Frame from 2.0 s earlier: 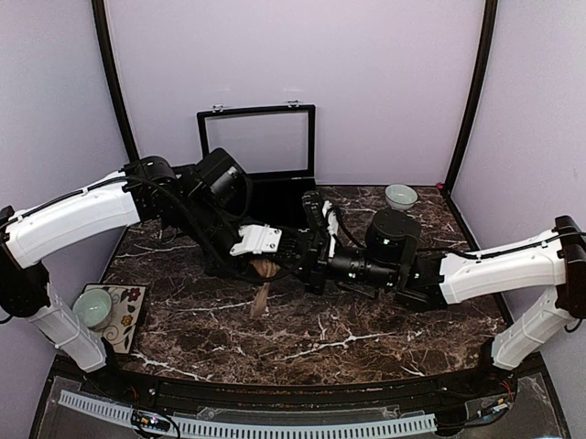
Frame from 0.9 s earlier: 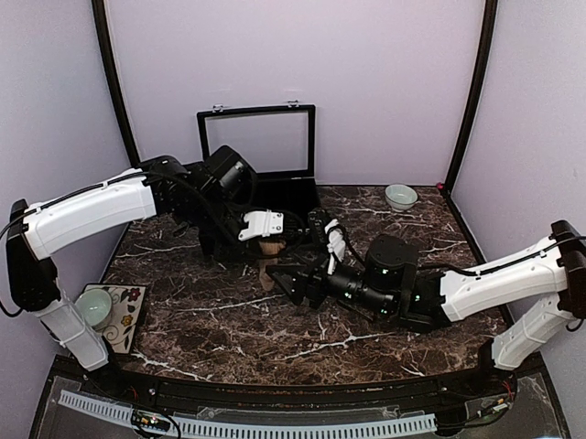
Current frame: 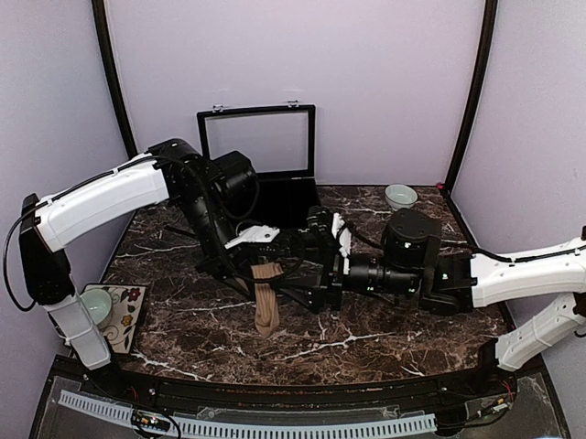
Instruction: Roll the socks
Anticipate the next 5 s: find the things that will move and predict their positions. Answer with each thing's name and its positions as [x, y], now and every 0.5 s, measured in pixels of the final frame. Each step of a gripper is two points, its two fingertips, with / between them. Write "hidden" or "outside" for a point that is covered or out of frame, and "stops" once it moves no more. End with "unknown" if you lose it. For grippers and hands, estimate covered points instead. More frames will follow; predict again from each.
brown ribbed sock: [266, 297] [270, 290] [274, 282] [274, 276] [268, 266] [269, 281] hidden [279, 335] [282, 344] [292, 349] [301, 352]
left gripper: [251, 295]/[255, 284] [247, 303]/[245, 293] [243, 310]/[236, 303] [259, 280]/[262, 273] [259, 269]/[263, 261] [254, 281]/[256, 274] [234, 278]/[242, 272] [243, 312]/[253, 308] [252, 343]/[270, 334] [265, 366]/[285, 351] [280, 369]/[298, 358]
right gripper: [276, 288]/[274, 281] [276, 279]/[274, 273] [277, 271]/[274, 265] [274, 266]/[271, 261] [268, 263]/[265, 256] [271, 278]/[268, 271] [284, 314]/[280, 304] [284, 346]/[281, 335] [280, 365]/[279, 354] [283, 372]/[288, 359] [291, 370]/[301, 356]

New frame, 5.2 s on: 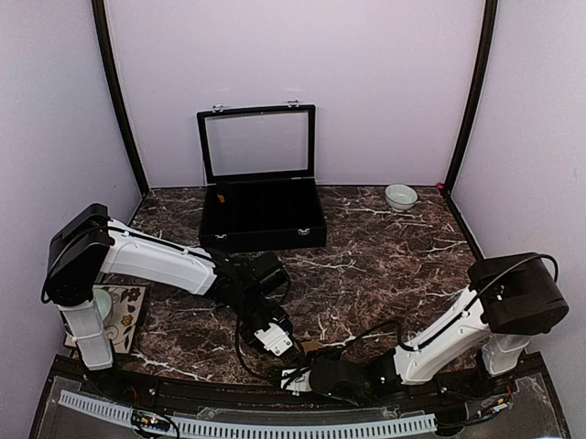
brown ribbed sock: [304, 353] [301, 342] [293, 311] [276, 291] [276, 293] [277, 297] stops
left gripper: [284, 365]/[301, 358] [281, 350]/[296, 341] [265, 318]/[279, 310] [254, 310]/[268, 299] [253, 313]/[268, 303] [251, 320]/[267, 309] [252, 321]/[268, 310] [254, 325]/[270, 313] [256, 328]/[272, 316] [256, 328]/[273, 316] [258, 335]/[274, 317]
right gripper: [294, 369]/[306, 354] [299, 357]/[318, 339] [318, 334]/[345, 312] [331, 304]/[321, 289] [290, 292]/[286, 285] [288, 289]/[284, 283] [291, 283]/[287, 277] [297, 285]/[293, 280] [299, 289]/[296, 284] [284, 303]/[281, 299] [285, 307]/[282, 302]

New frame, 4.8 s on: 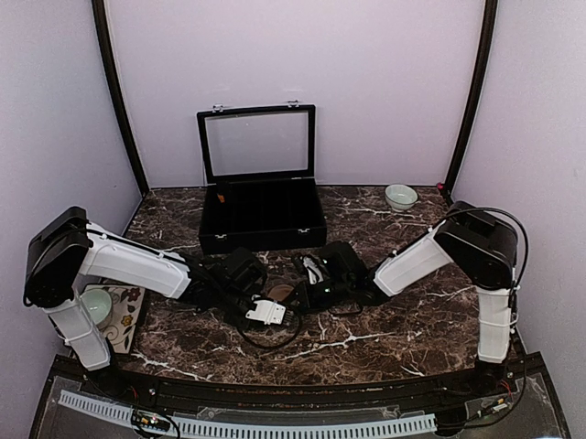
brown ribbed sock: [277, 300] [280, 302] [283, 303] [286, 306] [290, 308] [290, 310] [285, 312] [282, 314] [278, 315] [277, 316] [269, 318]
left gripper: [257, 328]/[273, 316] [259, 344]/[276, 319] [266, 340]/[282, 319] [272, 334]/[284, 319] [279, 327]/[285, 319] [281, 322]/[286, 318] [281, 324]/[287, 321] [279, 327]/[284, 324] [276, 330]/[281, 327] [266, 336]/[271, 332] [248, 334]/[254, 330]
right gripper: [285, 306]/[281, 301] [286, 308]/[283, 303] [290, 309]/[286, 303] [296, 312]/[293, 305] [303, 314]/[300, 306] [309, 330]/[305, 323] [300, 331]/[296, 325] [293, 325]/[290, 316] [286, 325]/[285, 315] [282, 328]/[279, 320] [273, 327]/[270, 321]

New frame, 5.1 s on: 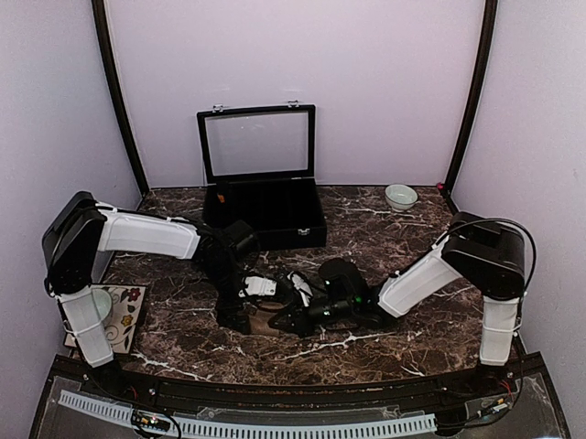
brown ribbed sock: [267, 318] [271, 315] [274, 312] [275, 313] [282, 317] [284, 316] [283, 320] [282, 321] hidden hidden [267, 322]
left gripper: [245, 334]/[251, 329] [245, 327]/[252, 321] [247, 344]/[266, 324] [252, 335]/[268, 322] [266, 329]/[276, 321] [270, 330]/[277, 324] [271, 333]/[278, 327] [271, 332]/[278, 327] [268, 332]/[276, 327] [252, 322]/[263, 318] [219, 293]/[232, 291]
right gripper: [272, 327]/[268, 321] [281, 322]/[277, 317] [285, 317]/[281, 311] [285, 317]/[282, 310] [289, 321]/[286, 314] [295, 330]/[296, 321] [295, 342]/[302, 328] [286, 338]/[285, 324] [280, 336]/[280, 324] [274, 332]/[274, 321] [272, 331]/[270, 322]

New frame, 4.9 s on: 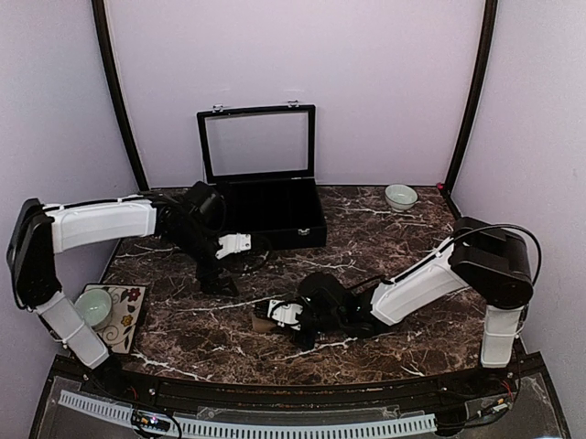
brown ribbed sock: [268, 323] [265, 319] hidden hidden hidden hidden hidden hidden hidden [265, 255] [260, 250]
left gripper: [226, 295]/[238, 294] [196, 287]/[213, 282] [229, 315]/[246, 306] [254, 333]/[271, 323] [259, 329]/[275, 319] [262, 324]/[277, 314] [265, 321]/[280, 310] [264, 317]/[279, 307] [263, 307]/[277, 296] [256, 270]/[261, 257] [258, 266]/[259, 251]
right gripper: [274, 331]/[272, 321] [267, 332]/[263, 326] [272, 326]/[268, 320] [277, 321]/[273, 314] [277, 316]/[275, 307] [277, 309]/[275, 299] [277, 303]/[276, 294] [275, 300]/[274, 291] [274, 292]/[272, 282] [282, 266]/[281, 257] [345, 279]/[320, 250]

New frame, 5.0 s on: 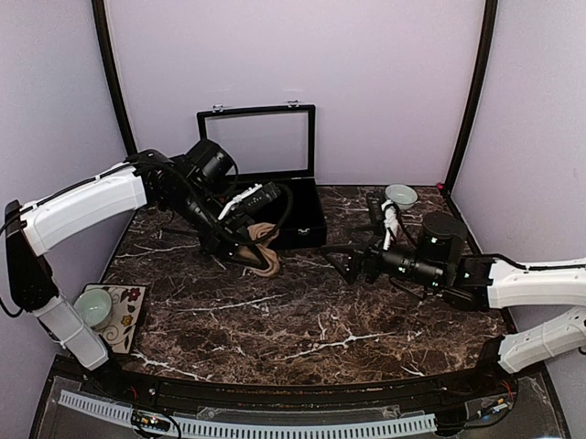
brown ribbed sock: [260, 250] [259, 252] [257, 254] [255, 257] [251, 252] [248, 249] [251, 260] [250, 263] [249, 266] [251, 259] [247, 253]
left gripper: [258, 266]/[259, 251] [257, 269]/[259, 257] [256, 273]/[259, 263] [255, 276]/[259, 270] [251, 268]/[256, 260] [248, 264]/[254, 253] [254, 280]/[259, 272] [253, 285]/[259, 278] [251, 287]/[256, 281] [247, 288]/[252, 282] [248, 282]/[253, 277]
right gripper: [346, 280]/[320, 250] [316, 270]/[300, 247] [287, 260]/[280, 244] [257, 250]/[260, 242] [255, 248]/[255, 240] [254, 248]/[251, 241] [260, 255]/[253, 246] [256, 260]/[252, 253] [250, 257]/[249, 250] [256, 249]/[253, 242] [256, 242]/[253, 235]

